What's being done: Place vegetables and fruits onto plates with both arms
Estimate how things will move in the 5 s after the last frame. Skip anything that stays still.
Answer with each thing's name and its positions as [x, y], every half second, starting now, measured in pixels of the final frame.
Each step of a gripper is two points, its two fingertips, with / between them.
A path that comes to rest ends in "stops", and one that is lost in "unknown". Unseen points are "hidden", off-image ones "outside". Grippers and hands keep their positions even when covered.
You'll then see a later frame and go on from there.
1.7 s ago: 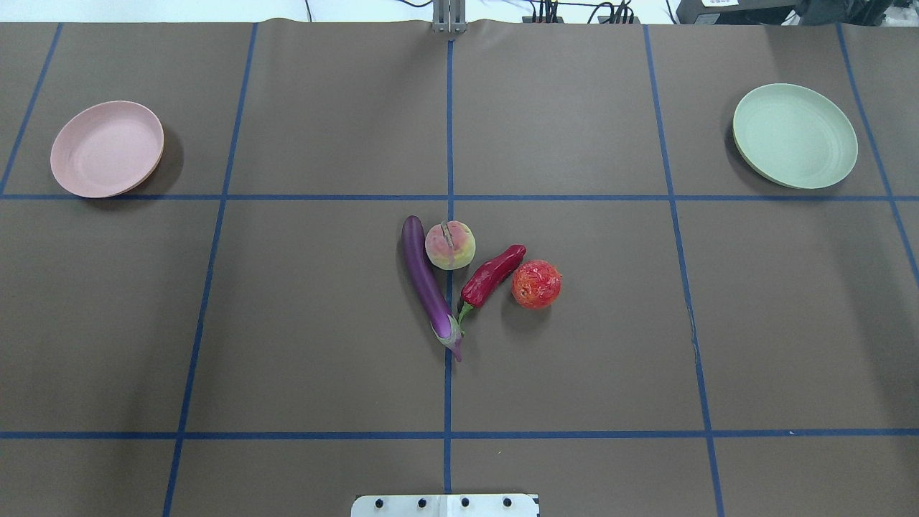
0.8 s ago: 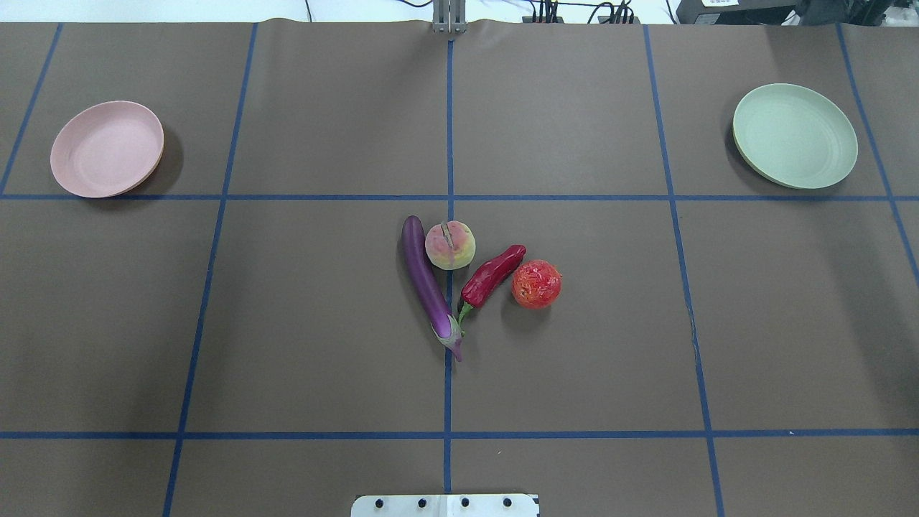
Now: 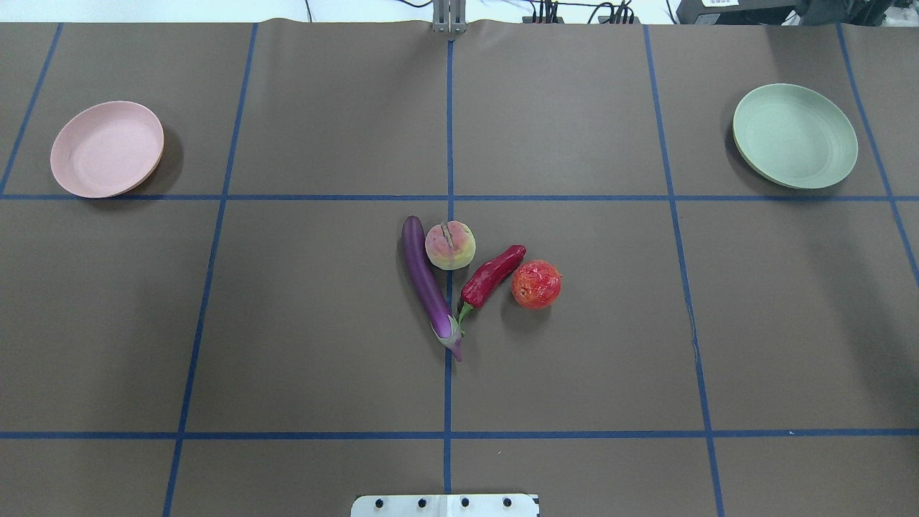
purple eggplant: [429, 284] [429, 284] [429, 284] [429, 284] [429, 284] [429, 284] [429, 284] [429, 284] [431, 279] [400, 251] [349, 212]
robot's left gripper: outside [63, 142]/[117, 142] [240, 180]/[295, 163] [330, 251]/[386, 237] [394, 309]/[451, 299] [419, 318]/[474, 310] [422, 323]/[470, 316] [422, 325]/[465, 319] [436, 320]/[457, 316] [404, 301]/[424, 296] [343, 254]/[365, 251]
robot's right gripper: outside outside outside outside outside [917, 161]/outside [915, 159]/outside [913, 158]/outside [912, 156]/outside [896, 142]/outside [766, 136]/[819, 141]

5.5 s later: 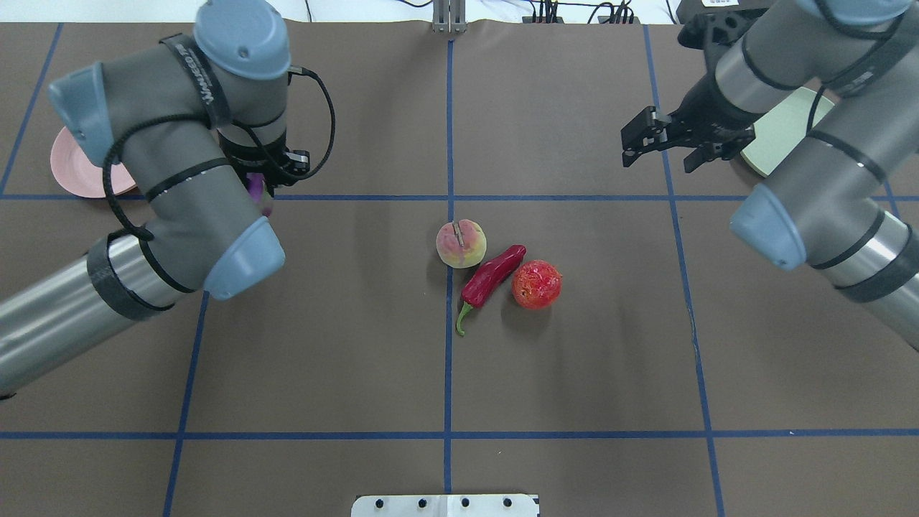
purple eggplant: [256, 135] [172, 109] [105, 95] [74, 106] [70, 117] [69, 128] [73, 136] stops
robot's left gripper: [248, 192]/[271, 192] [149, 135]/[172, 140] [84, 114]/[106, 121] [60, 124]/[81, 132] [41, 141]/[63, 149] [50, 151]/[72, 158] [39, 155]/[81, 167] [32, 146]/[92, 163] [33, 143]/[93, 160] stops
robot's right gripper: [628, 162]/[684, 168] [561, 199]/[616, 203] [529, 212]/[584, 215] [517, 215]/[572, 219] [516, 215]/[572, 219] [517, 216]/[572, 219] [515, 224]/[570, 227] [512, 251]/[567, 253] [513, 272]/[568, 272] [514, 280]/[568, 280] [511, 284]/[565, 284]

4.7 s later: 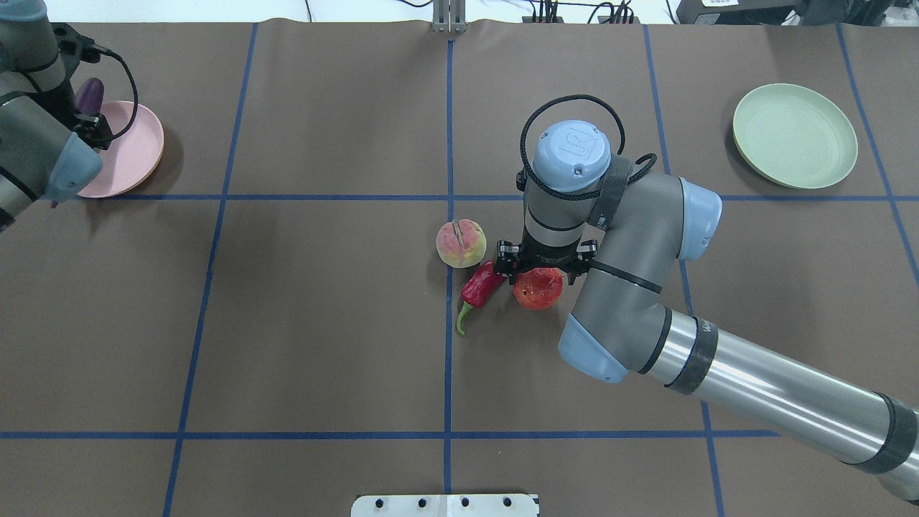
red pomegranate: [537, 284] [535, 287] [539, 273] [572, 220] [635, 163] [705, 118] [760, 90] [784, 82] [795, 92] [798, 110] [795, 121]
robot's left gripper: [33, 139]/[93, 156] [33, 137]/[94, 154] [38, 133]/[98, 150] [96, 135]/[156, 148] [250, 173]/[311, 184] [397, 215]/[463, 225] [474, 222]/[534, 232] [503, 246]/[557, 261] [501, 251]/[550, 268] [500, 247]/[547, 264] [498, 244]/[543, 261]
robot's right gripper: [513, 281]/[567, 281] [510, 287]/[563, 286] [510, 279]/[557, 278] [544, 220]/[593, 225] [607, 158]/[656, 163] [680, 120]/[728, 119] [738, 93]/[786, 89] [764, 81]/[807, 81] [776, 92]/[816, 94] [776, 114]/[817, 114] [773, 126]/[814, 125]

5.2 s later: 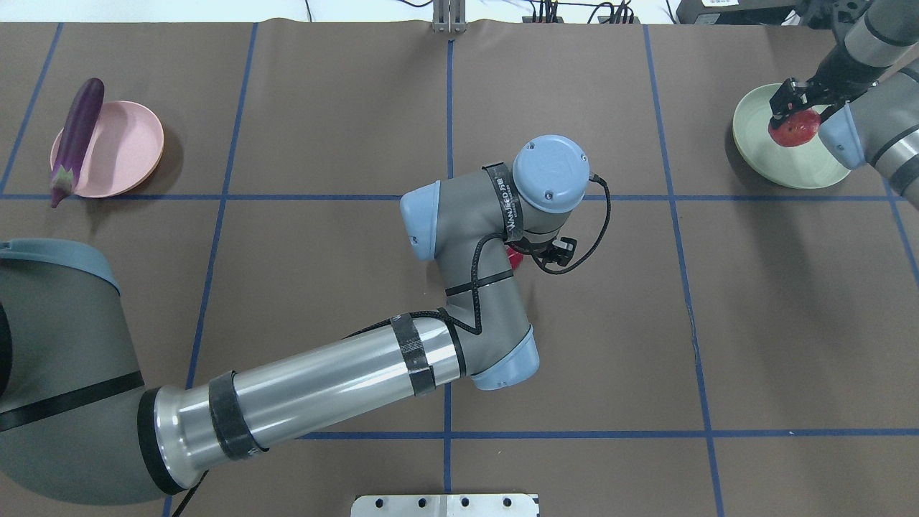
red chili pepper: [490, 280] [490, 284] [491, 288] [491, 290] [493, 290] [494, 290] [492, 271] [458, 220] [353, 119] [229, 56] [154, 63]
robot's left gripper: [498, 244]/[542, 260] [494, 246]/[537, 263] [497, 258]/[536, 273] [500, 270]/[533, 284] [506, 273]/[528, 282] [513, 275]/[525, 280] [509, 254]/[522, 259] [472, 186]/[486, 190] [370, 77]/[384, 82] [251, 25]/[265, 31] [175, 35]/[190, 40]
robot's right gripper: [773, 127]/[815, 127] [772, 123]/[821, 123] [774, 117]/[823, 119] [776, 114]/[825, 117] [780, 111]/[829, 114] [782, 110]/[831, 113] [777, 101]/[826, 106] [734, 104]/[783, 112] [650, 124]/[700, 134] [545, 152]/[597, 160] [489, 180]/[541, 188]

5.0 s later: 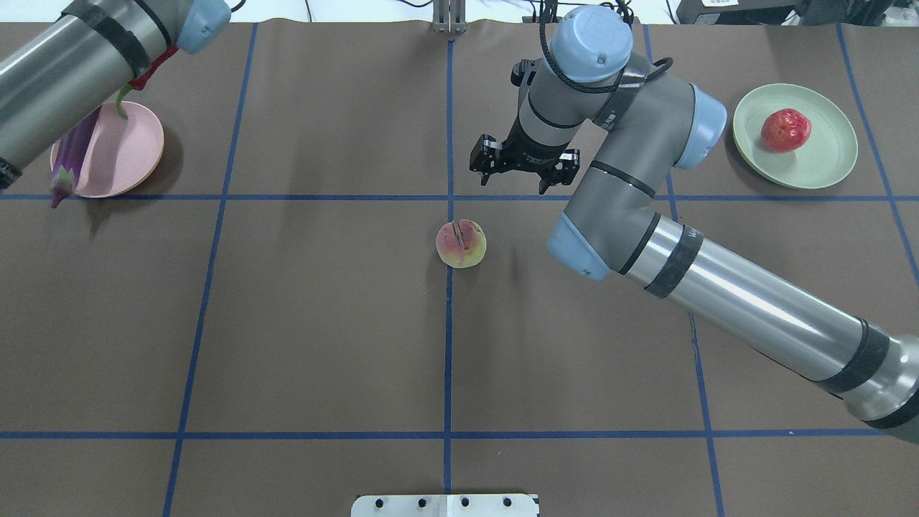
pink-yellow peach: [461, 243] [461, 243] [461, 243] [461, 243] [462, 243] [463, 243] [461, 239] [457, 223] [522, 159] [689, 69] [794, 38]
red chili pepper: [151, 63] [117, 98] [107, 125] [107, 140] stops
robot's left gripper: [173, 37]/[187, 42] [130, 72]/[144, 77] [121, 95]/[134, 100] [115, 95]/[142, 105] [99, 83]/[151, 103] [97, 78]/[149, 98] [99, 74]/[152, 94] [107, 64]/[160, 84] [132, 56]/[186, 75] [129, 63]/[184, 81] [126, 63]/[181, 82]
robot's right gripper: [487, 181]/[539, 189] [454, 198]/[507, 207] [442, 210]/[495, 219] [439, 229]/[492, 235] [439, 234]/[491, 239] [437, 244]/[488, 248] [438, 242]/[484, 246] [435, 209]/[484, 215] [508, 149]/[558, 153] [660, 73]/[710, 70] [790, 36]/[840, 25]

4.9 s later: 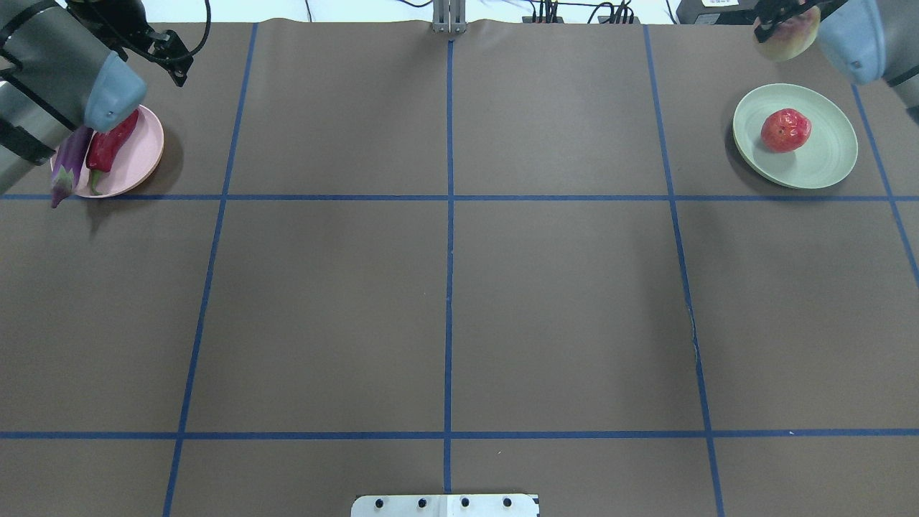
pink-yellow peach: [788, 32] [810, 54] [831, 76] [845, 95] [841, 111] [837, 127] stops
robot's left gripper: [127, 64]/[182, 83] [123, 64]/[178, 83] [122, 63]/[177, 83] [123, 62]/[178, 83] [124, 64]/[179, 84] [124, 62]/[179, 83] [115, 57]/[170, 78] [25, 47]/[82, 72] outside outside outside
robot's right gripper: [757, 42]/[808, 32] [835, 46]/[880, 32] [839, 77]/[879, 63] [824, 105]/[862, 94] [823, 122]/[860, 112] [817, 129]/[854, 117] [826, 88]/[872, 78] [886, 78]/outside outside outside outside

